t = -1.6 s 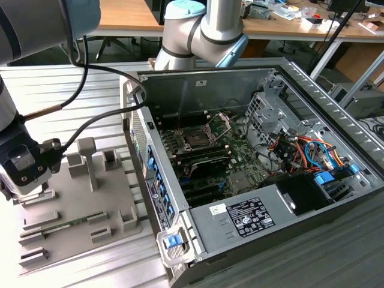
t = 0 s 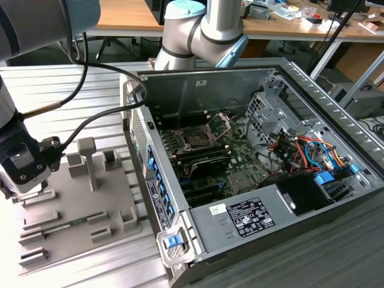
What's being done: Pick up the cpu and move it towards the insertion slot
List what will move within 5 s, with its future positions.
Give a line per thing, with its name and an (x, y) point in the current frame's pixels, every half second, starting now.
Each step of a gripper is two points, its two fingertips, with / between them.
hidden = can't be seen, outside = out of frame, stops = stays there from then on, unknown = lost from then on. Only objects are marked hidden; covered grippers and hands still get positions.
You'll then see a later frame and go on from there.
gripper: (42, 182)/(11, 191) (41, 182)/(10, 191) (41, 181)/(10, 190) (41, 180)/(10, 189) (41, 180)/(9, 189) (40, 179)/(9, 188) (40, 178)/(9, 187) (40, 177)/(8, 186) stops

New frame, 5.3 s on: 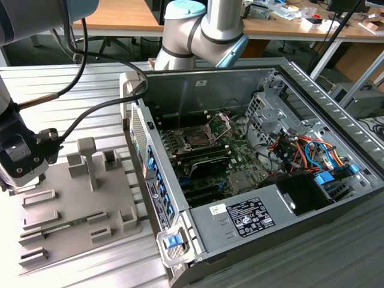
gripper: (39, 175)/(7, 184) (39, 174)/(7, 183) (39, 173)/(7, 182) (39, 173)/(7, 182) (38, 172)/(7, 181) (38, 171)/(6, 180) (38, 170)/(6, 179) (38, 169)/(6, 178) stops

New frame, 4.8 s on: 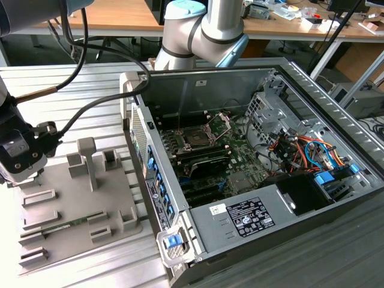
gripper: (37, 167)/(5, 176) (37, 167)/(5, 175) (37, 166)/(5, 175) (37, 165)/(5, 174) (37, 164)/(4, 173) (36, 164)/(4, 172) (36, 163)/(4, 171) (36, 162)/(3, 170) stops

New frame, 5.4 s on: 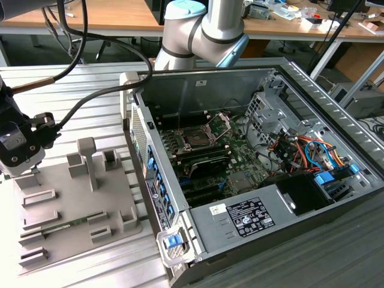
gripper: (35, 158)/(2, 167) (35, 158)/(2, 166) (34, 157)/(1, 165) (34, 156)/(1, 164) (34, 155)/(1, 164) (33, 154)/(0, 163) (33, 153)/(0, 162) (33, 153)/outside stops

